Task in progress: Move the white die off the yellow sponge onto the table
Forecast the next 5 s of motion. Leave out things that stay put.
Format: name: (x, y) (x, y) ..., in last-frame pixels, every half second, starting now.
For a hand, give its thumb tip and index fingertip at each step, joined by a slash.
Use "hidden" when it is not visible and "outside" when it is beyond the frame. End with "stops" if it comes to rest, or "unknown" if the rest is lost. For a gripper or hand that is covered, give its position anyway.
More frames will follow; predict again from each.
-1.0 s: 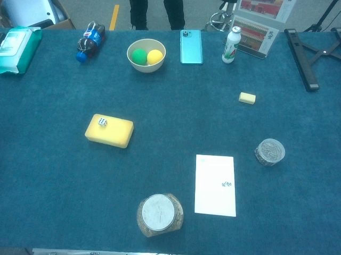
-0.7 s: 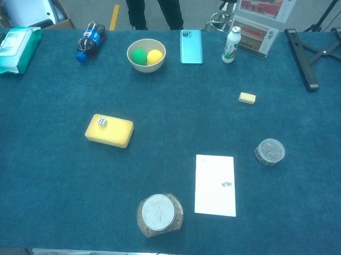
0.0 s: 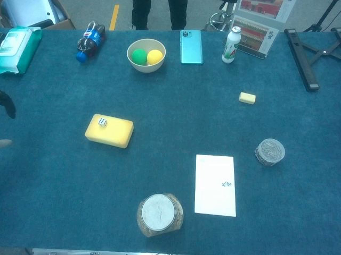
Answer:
white die: (102, 122) (102, 122) (102, 122) (102, 122) (102, 122) (102, 122) (102, 122) (103, 123) (92, 116) (62, 97) (39, 57)
left robot hand: (11, 142)/(13, 117) (65, 141)/(71, 117) (95, 142)/(102, 122) (109, 129)/(115, 115) (105, 124)/(111, 116) (102, 125)/(109, 116) (101, 125)/(106, 118) (101, 125)/(105, 119) (90, 119)/(93, 112) (61, 102)/(62, 93) (40, 62)/(37, 51)
right robot hand: outside (326, 85)/(324, 60) (325, 82)/(323, 58) (330, 84)/(329, 61) (331, 87)/(330, 64) (332, 88)/(331, 66) (334, 89)/(333, 67) (335, 91)/(334, 68) (336, 91)/(336, 69) (340, 93)/(339, 71) (339, 96)/(338, 73)

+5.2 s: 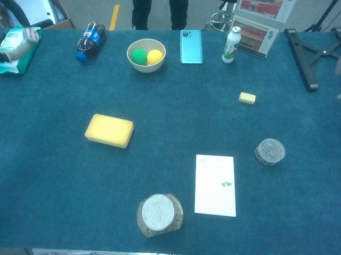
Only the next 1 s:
white die: (31, 35) (49, 122) (54, 137)
left robot hand: (33, 40)/(28, 28) (9, 75)/(15, 36) (18, 91)/(27, 62)
right robot hand: (337, 97)/(337, 74) (335, 103)/(334, 81) (338, 102)/(337, 80)

